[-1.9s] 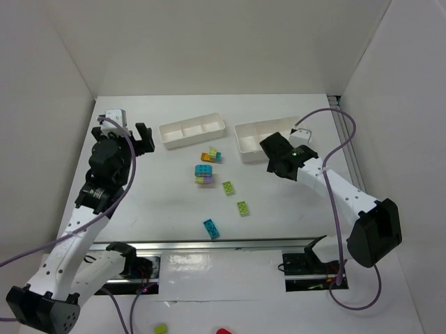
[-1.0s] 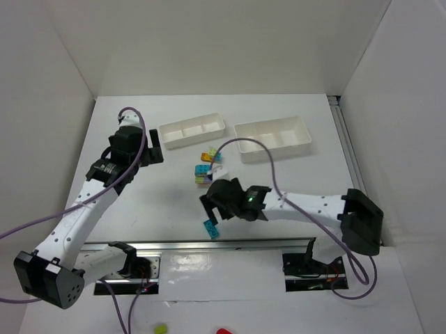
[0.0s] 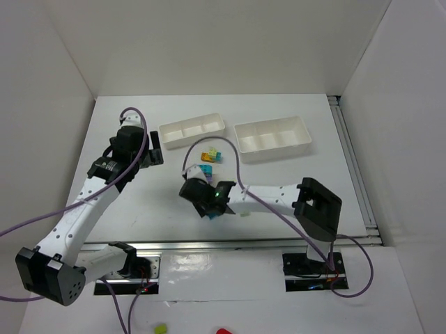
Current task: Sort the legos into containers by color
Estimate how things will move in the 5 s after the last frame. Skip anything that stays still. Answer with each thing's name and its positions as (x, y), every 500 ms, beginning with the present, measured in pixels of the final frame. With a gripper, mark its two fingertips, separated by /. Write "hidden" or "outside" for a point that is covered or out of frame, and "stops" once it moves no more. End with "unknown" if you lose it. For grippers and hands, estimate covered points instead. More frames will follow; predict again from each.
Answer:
long teal brick: (209, 211) (225, 180) (241, 149) (245, 142) stops
long lime brick: (242, 208) (242, 208) (242, 208) (242, 208) hidden hidden hidden (270, 136) (271, 136) (271, 136) hidden
robot's left gripper: (133, 157)/(158, 153) (141, 162)/(165, 158) (142, 155)/(167, 152) (144, 157)/(168, 154) (150, 161)/(173, 159) (149, 160)/(173, 158) (157, 160)/(180, 159) (156, 155)/(179, 154) (150, 153)/(175, 151) (149, 154)/(174, 152) (155, 153)/(178, 151)
robot's right gripper: (203, 206)/(210, 201) (252, 121)/(260, 121) (241, 127)/(261, 128) (240, 185)/(263, 182) (233, 212)/(249, 207) (242, 176)/(250, 176) (266, 130)/(274, 131) (260, 130)/(277, 133) (222, 186)/(242, 180) (222, 190)/(232, 187) (240, 143)/(248, 143)

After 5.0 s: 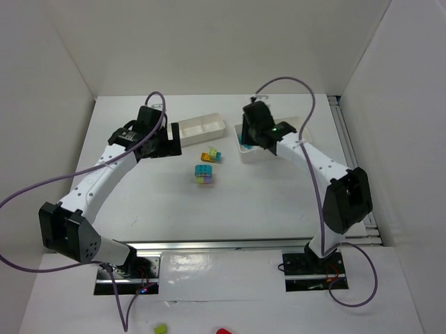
rounded teal brick: (203, 170) (203, 170) (203, 170) (203, 170) (203, 170) (205, 167) (214, 154) (217, 159) (217, 155) (217, 152) (215, 156)
small lime brick: (199, 180) (199, 180) (199, 180) (199, 180) (199, 179) (198, 172) (206, 158) (206, 160) (206, 157) (206, 155) (204, 159)
small purple brick: (208, 180) (208, 180) (208, 180) (208, 180) (207, 179) (205, 176) (212, 163) (212, 167) (212, 163) (212, 162) (210, 166)
small yellow-orange brick: hidden hidden hidden hidden hidden (211, 174) (219, 161) (218, 168) hidden hidden hidden
robot's left gripper: (156, 153)/(179, 151) (165, 153)/(187, 150) (159, 148)/(182, 145) (145, 153)/(168, 147) (143, 154)/(165, 147) (143, 154)/(165, 147) (168, 160)/(186, 155) (190, 171)/(199, 168) (199, 170)/(203, 169) stops
robot's right gripper: (245, 139)/(253, 139) (258, 132)/(274, 135) (238, 133)/(256, 133) (199, 174)/(213, 160) (201, 174)/(209, 161) (201, 172)/(206, 166) (213, 156)/(219, 153) (213, 158)/(218, 158) (215, 152)/(217, 152) (214, 153)/(217, 154) (212, 158)/(214, 159)

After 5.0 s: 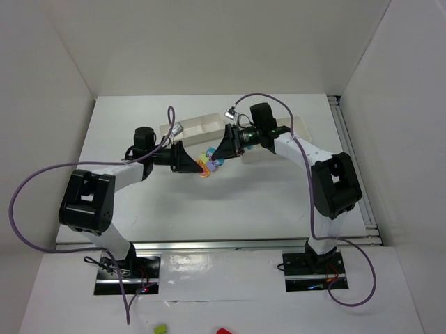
rounded teal brick: (215, 156) (212, 161) (214, 160) (214, 154) (212, 148) (211, 147) (214, 145) (237, 131) (276, 123) (240, 163) (244, 164)
small lime brick: (204, 159) (201, 162) hidden (191, 175) (193, 177) stops
small purple brick: (210, 166) (208, 169) (208, 183) (206, 192) stops
small purple brick: hidden hidden (206, 162) (207, 155) (198, 160) (195, 163) (195, 163) (195, 163) (195, 163) (195, 163) hidden
rounded orange brick: (202, 169) (199, 173) (198, 168) (196, 164) (190, 156) (189, 153) (186, 149) (190, 121) (226, 123) (206, 125) (213, 167)
small yellow-orange brick: hidden hidden (212, 168) (213, 163) (211, 157) (210, 157) (214, 154) (238, 141) (276, 132) (242, 173) (245, 173)
robot's left gripper: (202, 171)/(203, 170) (198, 175)/(200, 173) (196, 170)/(197, 168) (194, 168)/(195, 166) (186, 158)/(190, 156) (183, 153)/(188, 151) (181, 149)/(186, 147) (189, 123)/(195, 122) (223, 126)/(228, 125) (201, 127)/(207, 126) (208, 171)/(214, 170)
robot's right gripper: (212, 158)/(214, 159) (208, 163)/(211, 164) (209, 161)/(212, 162) (211, 156)/(216, 157) (208, 149)/(214, 148) (206, 149)/(211, 149) (212, 147)/(218, 147) (238, 130)/(245, 131) (273, 125)/(281, 127) (236, 166)/(242, 166) (240, 164)/(247, 165)

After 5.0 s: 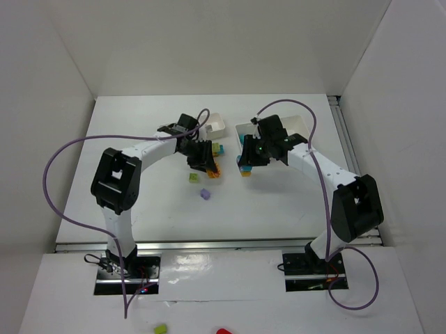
long lime brick: hidden hidden (272, 136) (272, 136) (272, 136) (272, 136) (272, 136) (272, 136) (272, 136) (272, 136) (267, 147)
long lime brick: hidden hidden (266, 142) (266, 142) (266, 142) (266, 142) (266, 142) (266, 142) (266, 142) (265, 142) (256, 149)
rounded teal brick: (244, 164) (243, 161) (230, 144) (227, 144) (232, 135) (246, 108) (251, 129) (246, 135) (245, 135) (245, 135) (240, 133)
small yellow-orange brick: (245, 173) (245, 171) (226, 153) (224, 154) (223, 156) (220, 160) (211, 156) (211, 153) (215, 153) stops
white three-compartment tray: (273, 138) (273, 138) (273, 138) (273, 138) (273, 138) (273, 138) (273, 138) (273, 138) (273, 138) (273, 139) (262, 148)
robot's left gripper: (208, 171)/(214, 170) (204, 167)/(221, 166) (214, 156)/(217, 155) (222, 152)/(222, 152) (224, 153)/(224, 153) (221, 160)/(222, 159) (208, 153)/(211, 152) (207, 151)/(210, 150) (211, 152)/(214, 151) stops
robot's right gripper: (240, 164)/(247, 165) (239, 162)/(246, 162) (227, 144)/(231, 145) (224, 144)/(226, 145) (224, 144)/(226, 145) (241, 109)/(247, 111) (247, 130)/(254, 132) (248, 129)/(261, 131) (307, 114)/(320, 123) (299, 104)/(310, 114) (293, 133)/(301, 139)

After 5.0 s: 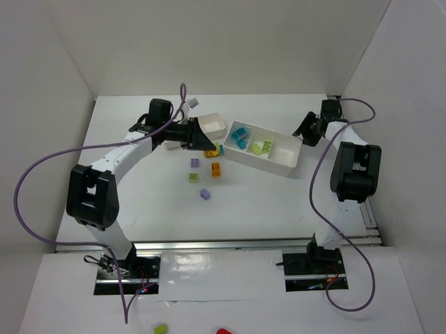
long lime brick: (267, 147) hidden hidden (258, 154) hidden hidden hidden (258, 154) hidden hidden hidden
long lime brick: (256, 149) (252, 154) (250, 157) (250, 157) hidden hidden hidden (250, 157) stops
small purple brick: (205, 194) (205, 194) (205, 194) (205, 194) (205, 194) (205, 194) (205, 194) (205, 194) (205, 194) hidden (205, 184)
rounded orange brick: (215, 169) (215, 169) (215, 169) (215, 169) (215, 169) (214, 169) hidden hidden (260, 176) stops
small yellow-orange brick: (215, 151) (249, 158) (269, 167) (271, 174) (272, 176) hidden (272, 176) stops
white three-compartment tray: (262, 148) (256, 153) stops
robot's left gripper: (212, 149)/(215, 149) (243, 145)/(246, 146) (263, 160)/(275, 162) (233, 154)/(246, 156) (151, 141)/(173, 134) (149, 154)/(169, 146) (154, 156)/(173, 149) (173, 166)/(192, 163) (195, 187)/(214, 191) (197, 192)/(213, 198) (204, 190)/(208, 192)
robot's right gripper: (293, 135)/(300, 142) (292, 145)/(308, 155) (319, 135)/(337, 148) (292, 136)/(312, 144) (207, 169)/(228, 164) (204, 174)/(222, 171) (216, 159)/(224, 158) (260, 159)/(275, 162) (259, 157)/(276, 160) (260, 154)/(278, 158) (260, 154)/(279, 157)

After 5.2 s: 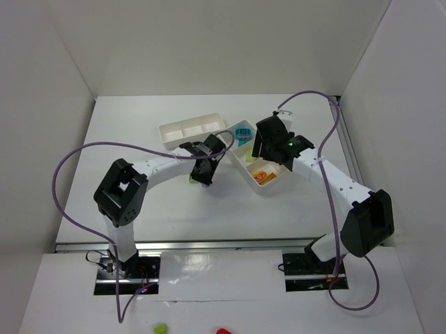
small purple brick: (205, 184) (182, 132) (175, 134) (175, 134) (175, 134) hidden hidden (175, 134) stops
small purple brick: hidden (195, 163) (195, 163) (195, 163) hidden hidden hidden hidden hidden (175, 129) (175, 129)
robot's left gripper: (202, 181)/(206, 183) (179, 131)/(184, 130) (165, 133)/(176, 131) (157, 130)/(174, 126) (143, 141)/(160, 135) (139, 144)/(157, 138) (137, 142)/(154, 135) (135, 145)/(152, 137) (133, 147)/(152, 138) (143, 158)/(160, 152) (142, 157)/(159, 150)
robot's right gripper: (259, 151)/(278, 155) (252, 148)/(271, 150) (221, 165)/(241, 162) (195, 165)/(213, 161) (185, 165)/(200, 162) (187, 160)/(194, 158) (170, 129)/(178, 128) (176, 130)/(183, 129) (166, 130)/(180, 127) (193, 137)/(210, 134) (186, 176)/(204, 172)

